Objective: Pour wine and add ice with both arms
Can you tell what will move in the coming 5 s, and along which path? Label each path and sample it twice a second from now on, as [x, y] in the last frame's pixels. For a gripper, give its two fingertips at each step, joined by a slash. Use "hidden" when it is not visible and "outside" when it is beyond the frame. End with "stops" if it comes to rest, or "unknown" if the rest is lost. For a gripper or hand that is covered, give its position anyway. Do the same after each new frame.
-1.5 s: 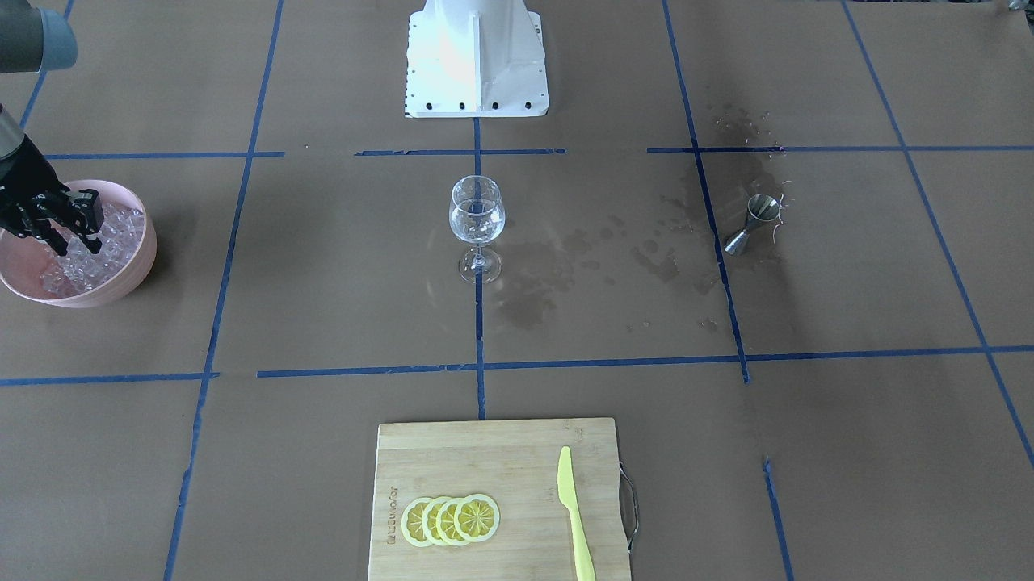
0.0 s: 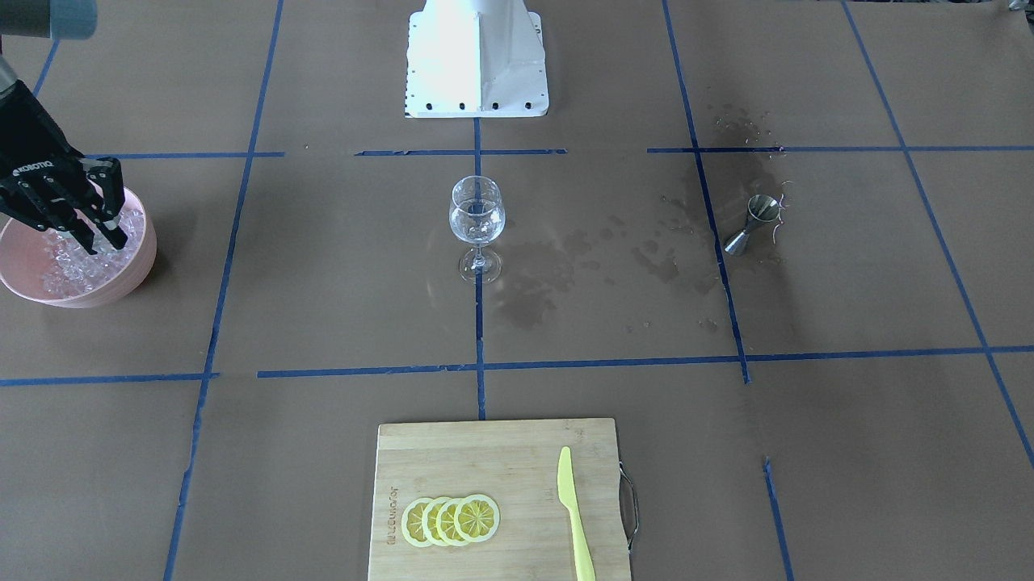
clear ice cube: [103, 247] [230, 213] [356, 180] [432, 167] [460, 174] [473, 178] [474, 184] [475, 197] [476, 210] stops
robot's right gripper: [127, 245]/[106, 249] [275, 225]/[254, 230] [392, 189]/[372, 193] [459, 160]/[439, 163] [481, 177]/[461, 180] [487, 181]/[468, 183] [487, 183]/[463, 185] [506, 172]/[441, 178] [434, 202]/[359, 209] [188, 252]/[94, 273] outside

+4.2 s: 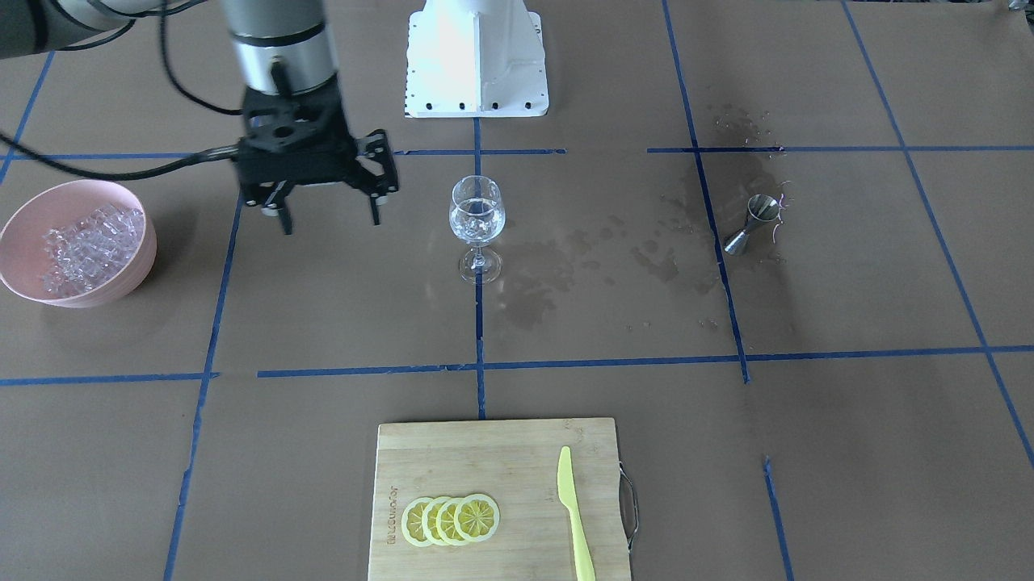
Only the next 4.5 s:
robot's right gripper: [371, 219]/[291, 229] [104, 258]/[4, 281] outside outside outside outside outside outside outside outside

